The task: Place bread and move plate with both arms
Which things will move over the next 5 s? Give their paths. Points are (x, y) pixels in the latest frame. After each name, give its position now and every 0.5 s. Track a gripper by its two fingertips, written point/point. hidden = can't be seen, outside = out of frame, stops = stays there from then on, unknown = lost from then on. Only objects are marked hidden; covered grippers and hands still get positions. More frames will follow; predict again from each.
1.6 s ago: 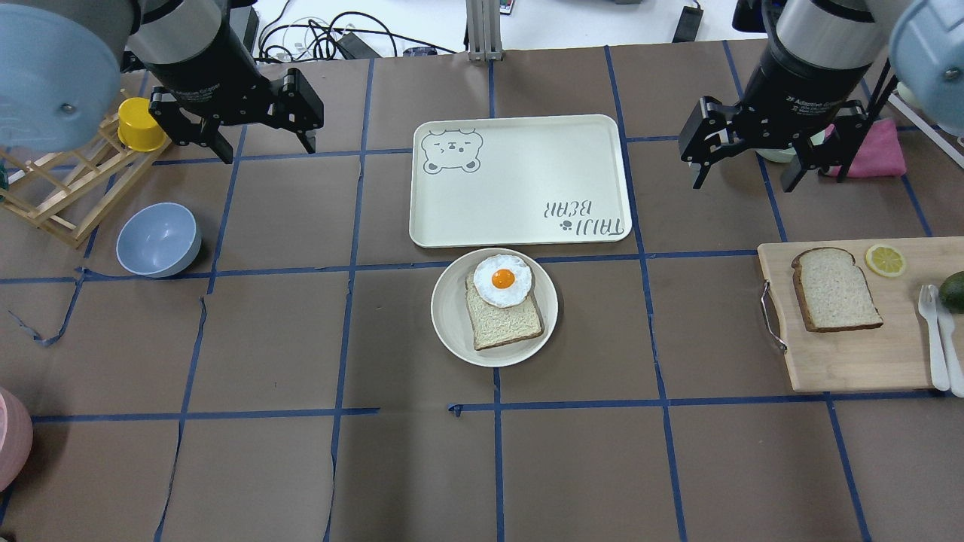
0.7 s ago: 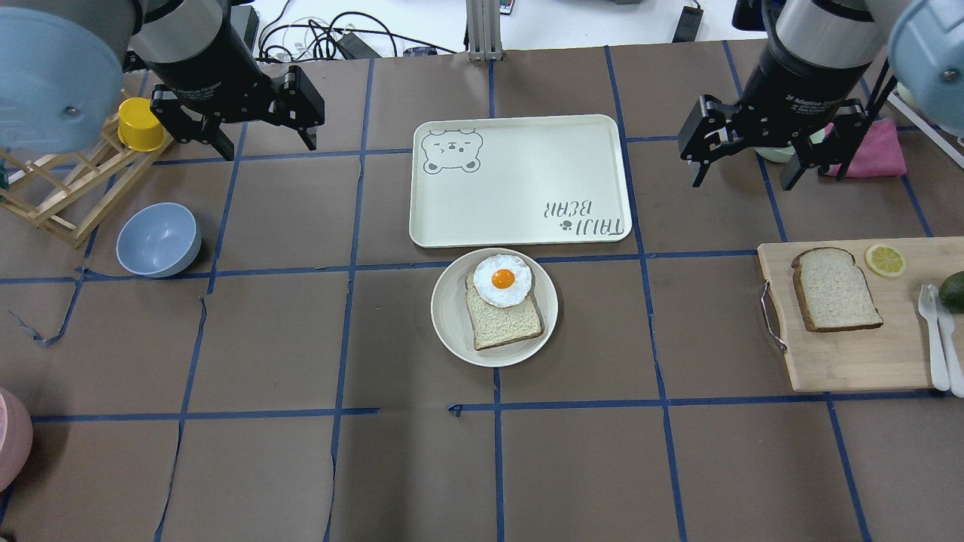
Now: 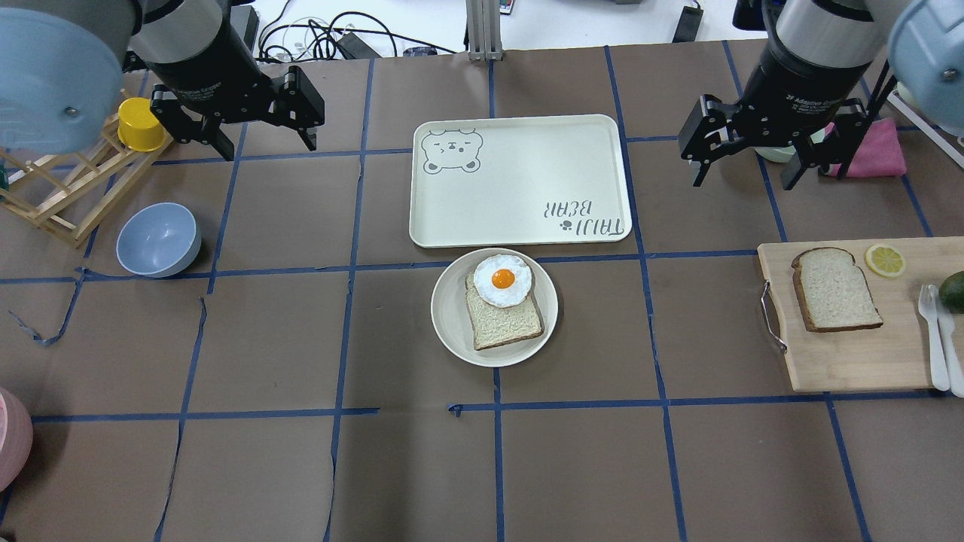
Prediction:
robot's right gripper: (698, 180)/(781, 184) (697, 180)/(780, 184) (698, 180)/(781, 184) (698, 181)/(781, 184) (705, 180)/(787, 185) (745, 179)/(826, 189) (758, 180)/(831, 193) (780, 209)/(846, 218) (785, 233)/(846, 240) (782, 245)/(836, 252) (782, 256)/(825, 262)

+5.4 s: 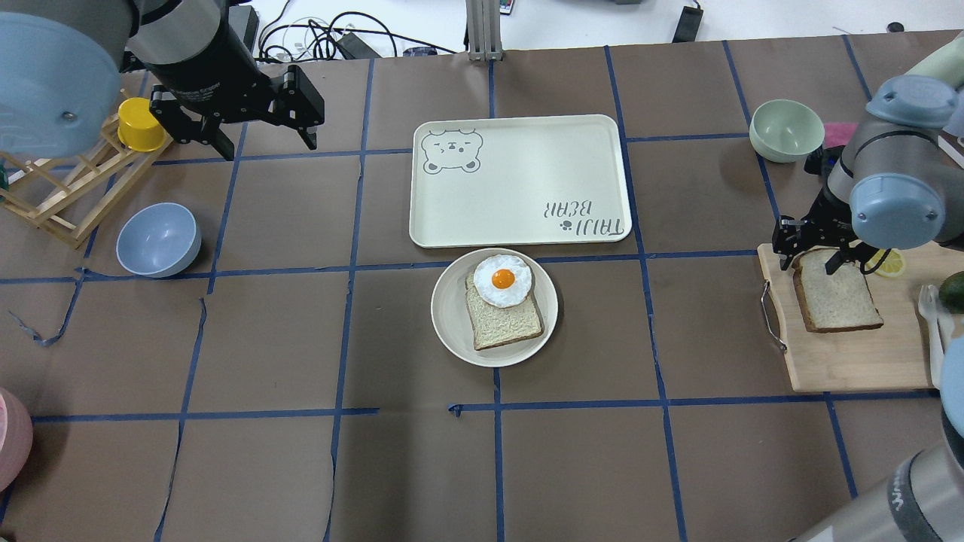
robot's right gripper: (785, 264)/(828, 269) (792, 269)/(819, 272) (804, 274)/(807, 274) (814, 260)/(817, 261) (802, 264)/(826, 267) (788, 265)/(842, 272) (792, 275)/(838, 280) (797, 284)/(839, 289) (808, 289)/(828, 292) (814, 289)/(820, 290) (819, 282)/(825, 283)

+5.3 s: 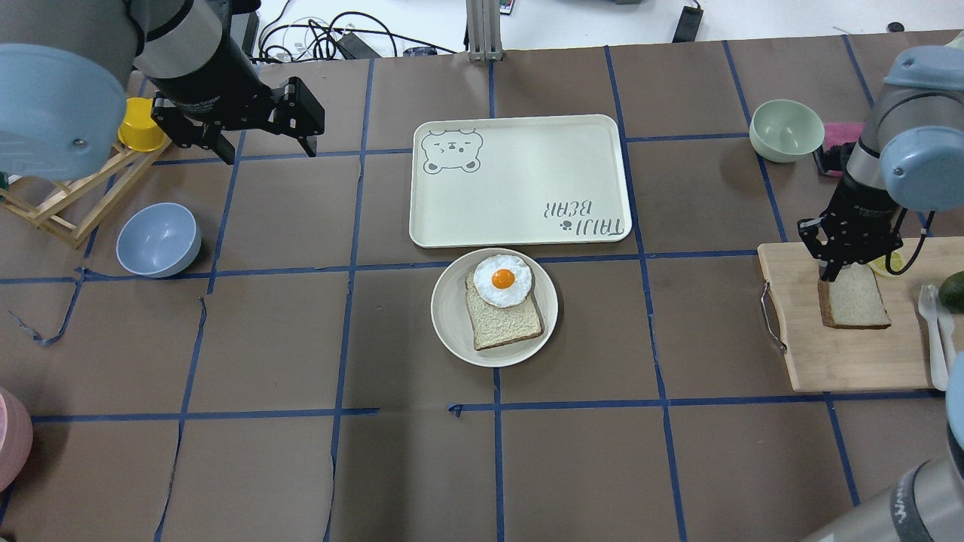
dark-crusted bread slice: (853, 292) (836, 253) (737, 243) (576, 260) (539, 275) (509, 288) stops
robot's left gripper: (235, 158)/(311, 151) (237, 159)/(312, 152) (236, 158)/(312, 150) (236, 157)/(312, 150) (237, 158)/(312, 150) (236, 156)/(312, 148) (236, 155)/(312, 147) (237, 157)/(313, 149) (243, 164)/(318, 156) (306, 206)/(372, 197) (366, 282)/(422, 271)
robot's right gripper: (829, 270)/(832, 271) (812, 231)/(815, 231) (672, 219)/(675, 220) (539, 246)/(542, 246) (486, 265)/(489, 265) (487, 277)/(490, 278) (480, 271)/(488, 274) (462, 236)/(517, 252) (563, 158)/(626, 174) (659, 163)/(736, 160) (663, 180)/(741, 179)

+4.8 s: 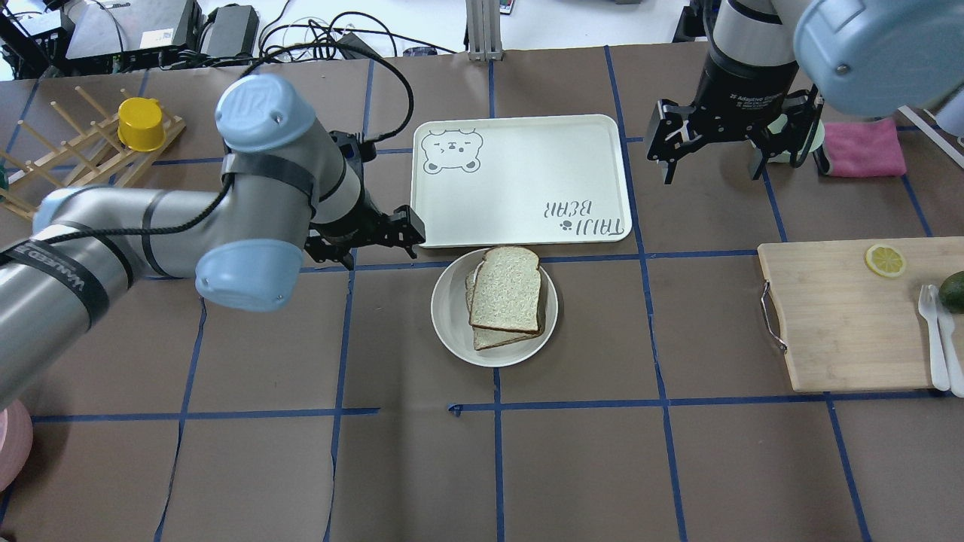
dark-crusted bread slice: (506, 291) (506, 291) (506, 291) (508, 291) (516, 284) (509, 256) (503, 205) (513, 140) (535, 124) (536, 136) (533, 143)
round white plate: (494, 307) (494, 307) (494, 307) (497, 307) (505, 301) (497, 273) (490, 224) (496, 158) (514, 141) (516, 151) (517, 159)
pale bread slice: (503, 309) (503, 309) (503, 309) (506, 309) (514, 302) (506, 273) (497, 225) (505, 161) (524, 145) (527, 156) (525, 162)
fried egg: hidden hidden hidden hidden hidden (505, 245) (497, 195) (503, 133) (521, 119) (524, 130) (522, 137)
robot's left gripper: (351, 260)/(409, 249) (389, 304)/(441, 292) (408, 310)/(455, 298) (435, 319)/(453, 315) (446, 312)/(449, 311) (438, 286)/(441, 285) (427, 234)/(430, 233) (434, 169)/(437, 168) (458, 154)/(461, 153) (463, 162)/(465, 161) (459, 169)/(462, 167)

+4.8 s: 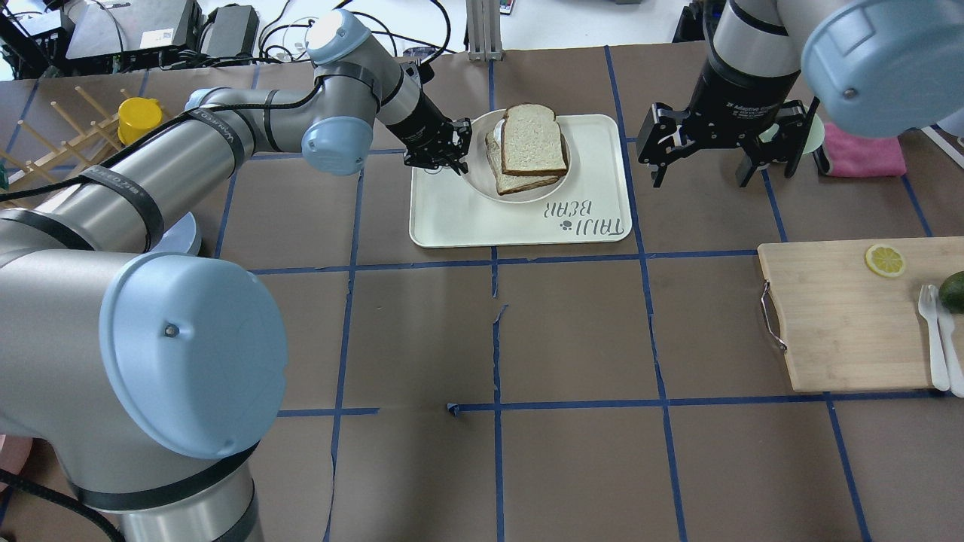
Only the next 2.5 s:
robot's left gripper: (460, 166)/(463, 165) (454, 171)/(466, 165) (414, 147)/(462, 126) (322, 127)/(388, 122) (240, 136)/(319, 140) (220, 141)/(299, 143)

